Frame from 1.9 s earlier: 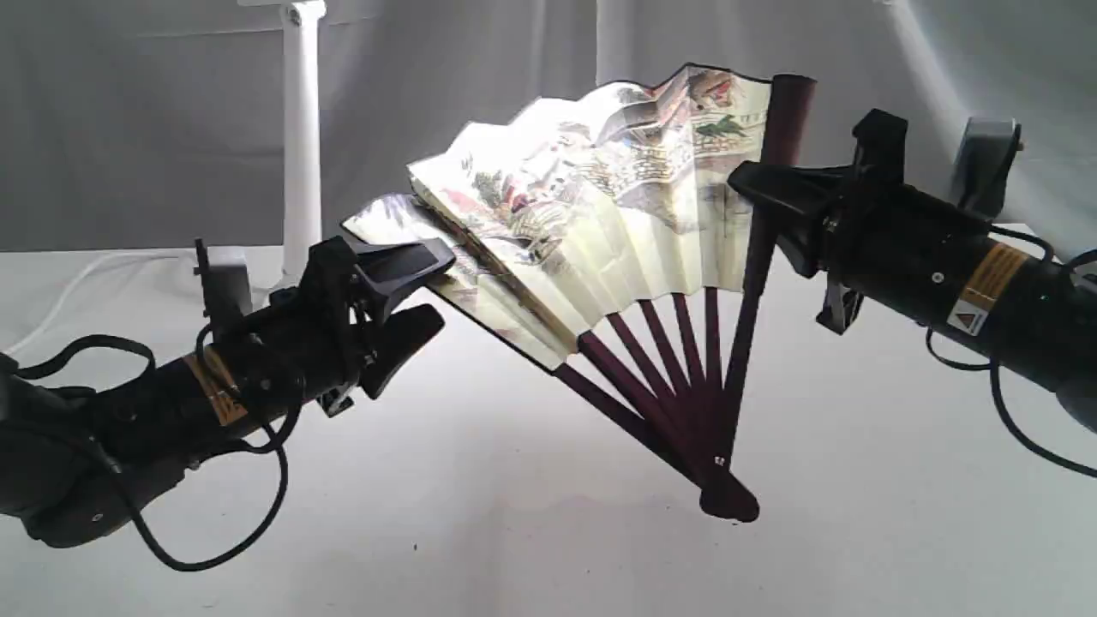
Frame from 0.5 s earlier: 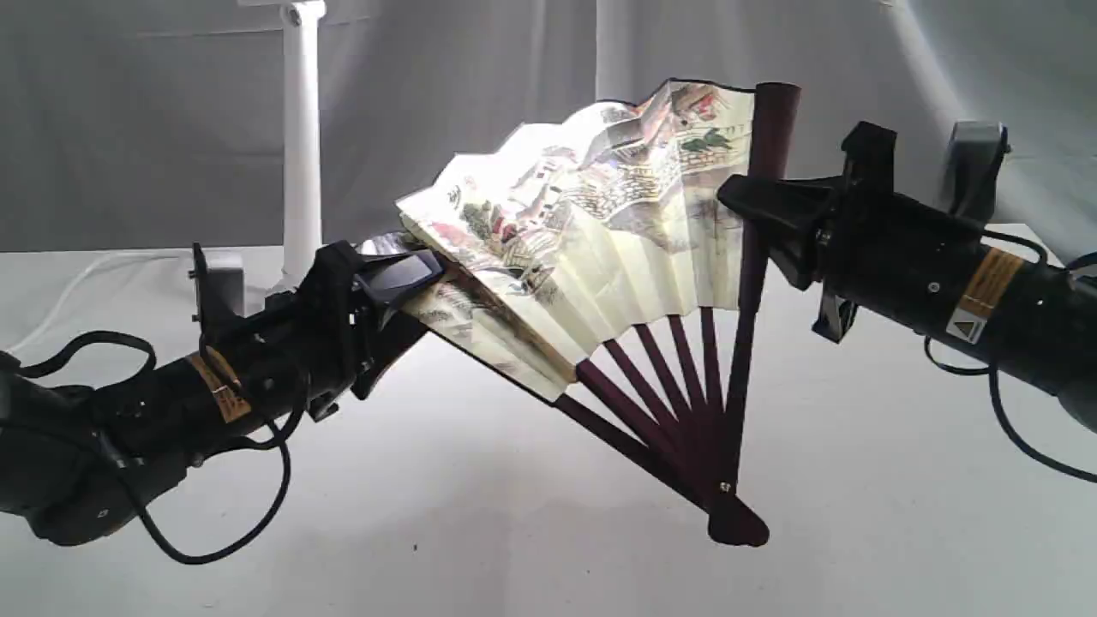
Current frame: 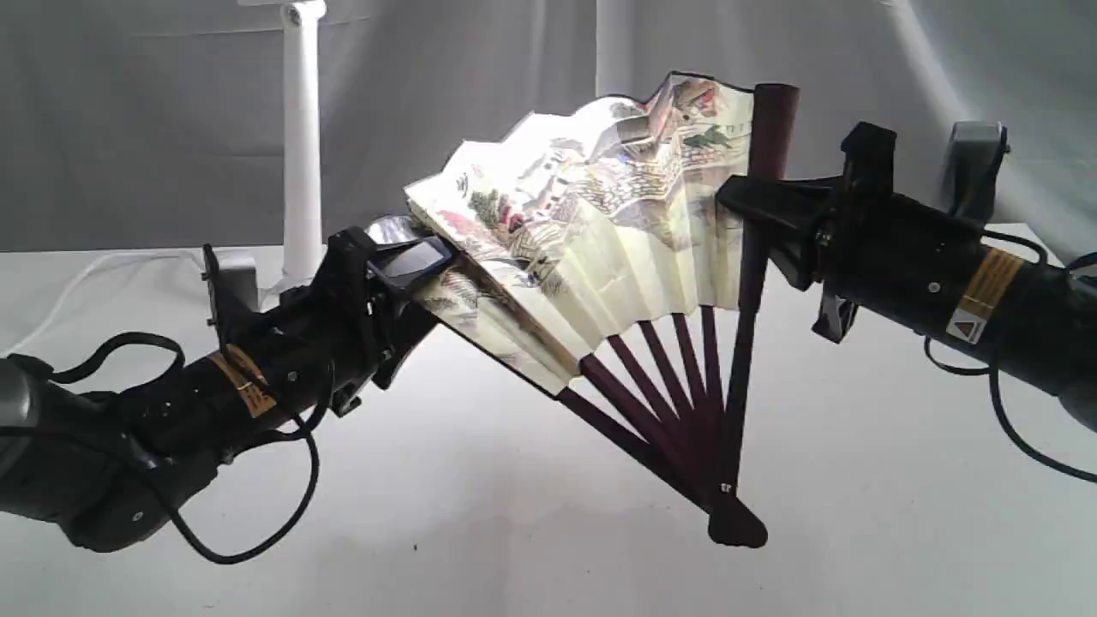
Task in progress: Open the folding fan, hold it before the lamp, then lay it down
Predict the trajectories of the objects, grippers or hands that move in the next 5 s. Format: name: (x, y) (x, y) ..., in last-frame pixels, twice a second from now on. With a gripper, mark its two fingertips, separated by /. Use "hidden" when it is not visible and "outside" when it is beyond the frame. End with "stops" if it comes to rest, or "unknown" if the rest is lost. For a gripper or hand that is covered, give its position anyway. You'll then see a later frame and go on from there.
painted folding fan: (615, 269) (614, 279) (612, 294) (604, 316) (590, 345) (585, 363) (583, 370) stops
robot's left gripper: (442, 305)/(451, 247) (443, 265)/(444, 257) (445, 263)/(445, 260) (452, 258)/(452, 257) (423, 273)/(423, 272) (420, 281)/(420, 280) stops
robot's right gripper: (726, 189)/(725, 195) (722, 199)/(722, 205) (719, 193)/(720, 215) (727, 171)/(742, 244) (857, 163)/(880, 162) outside (964, 200)/(964, 200) (849, 343)/(849, 343) (813, 335)/(813, 335) (798, 369)/(801, 386) (725, 303)/(732, 367)

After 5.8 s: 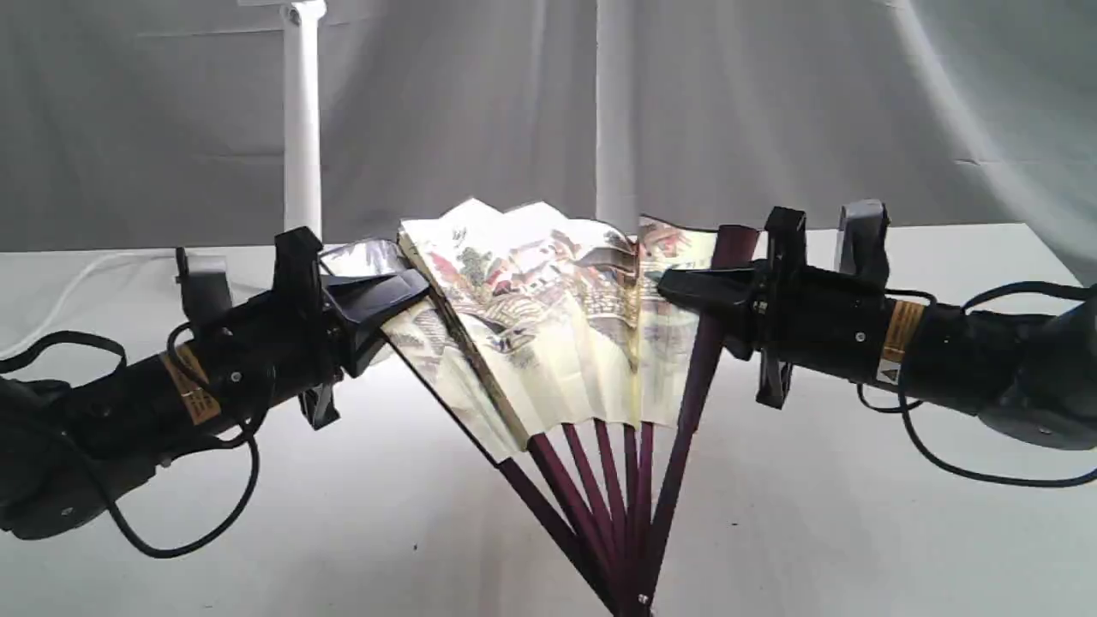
painted folding fan: (566, 365) (569, 315) (569, 255) (551, 171) (547, 177) (551, 193) (556, 208) (564, 189) (577, 177) (585, 140) (565, 103)
robot's left gripper: (425, 288)/(425, 287) (408, 241)/(408, 240) (392, 206)/(392, 204) (341, 157)/(340, 154) (327, 140)/(326, 136) (337, 167)/(336, 163) (345, 176)/(344, 172) (344, 173)/(343, 169) (348, 177)/(348, 173) (317, 149)/(316, 145) (284, 103)/(283, 98)
robot's right gripper: (663, 286)/(663, 290) (693, 241)/(693, 244) (723, 179)/(722, 183) (732, 93)/(731, 97) (742, 120)/(741, 126) (779, 166)/(778, 172) (770, 159)/(769, 166) (783, 129)/(783, 135) (832, 121)/(832, 128) (856, 100)/(854, 107) (865, 80)/(864, 87)

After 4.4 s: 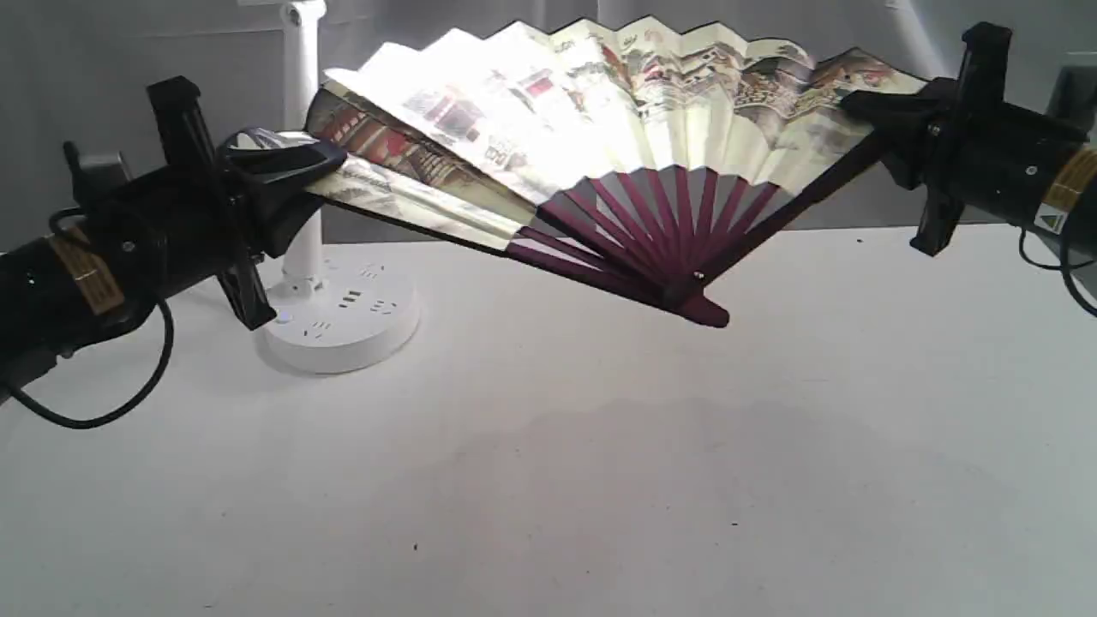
painted folding fan: (590, 151) (566, 96) (564, 132) (568, 144) (584, 138) (600, 137) (603, 141) (606, 145) (608, 236) (613, 286) (627, 348)
robot's left gripper: (335, 156)/(334, 152) (288, 104)/(287, 100) (251, 183)/(250, 180) (244, 207)/(242, 204) (237, 206)/(235, 203) (217, 202)/(216, 198) (215, 215)/(214, 211) (219, 221)/(218, 218) (210, 289)/(210, 286) (204, 337)/(204, 335) (232, 417)/(233, 413)
robot's right gripper: (853, 107)/(852, 113) (865, 78)/(863, 85) (878, 105)/(876, 111) (903, 114)/(902, 123) (948, 117)/(945, 128) (973, 105)/(970, 118) (975, 99)/(972, 112) (976, 106)/(973, 119) (961, 209)/(960, 222) (953, 258)/(953, 270) (952, 331)/(954, 341)

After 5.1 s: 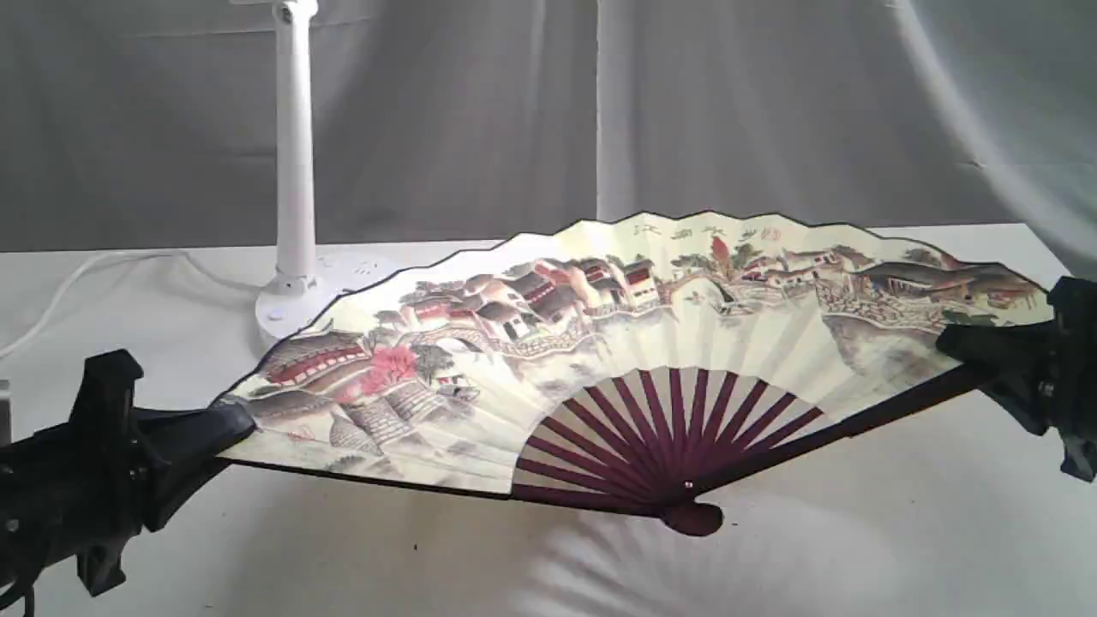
painted folding fan: (631, 362) (634, 423) (624, 446) (616, 457) stops
robot's left gripper: (237, 430)/(237, 427) (256, 495)/(257, 491) (240, 511)/(245, 494) (218, 558)/(250, 475) (147, 548)/(185, 471) (155, 444)/(180, 394) (158, 399)/(166, 391) (7, 325)/(7, 325) outside outside outside
robot's right gripper: (951, 350)/(955, 362) (937, 427)/(941, 439) (931, 414)/(944, 447) (917, 422)/(958, 484) (967, 444)/(1044, 508) (1029, 358)/outside (1002, 251)/(1002, 251) (1050, 142)/(1050, 142) outside outside outside

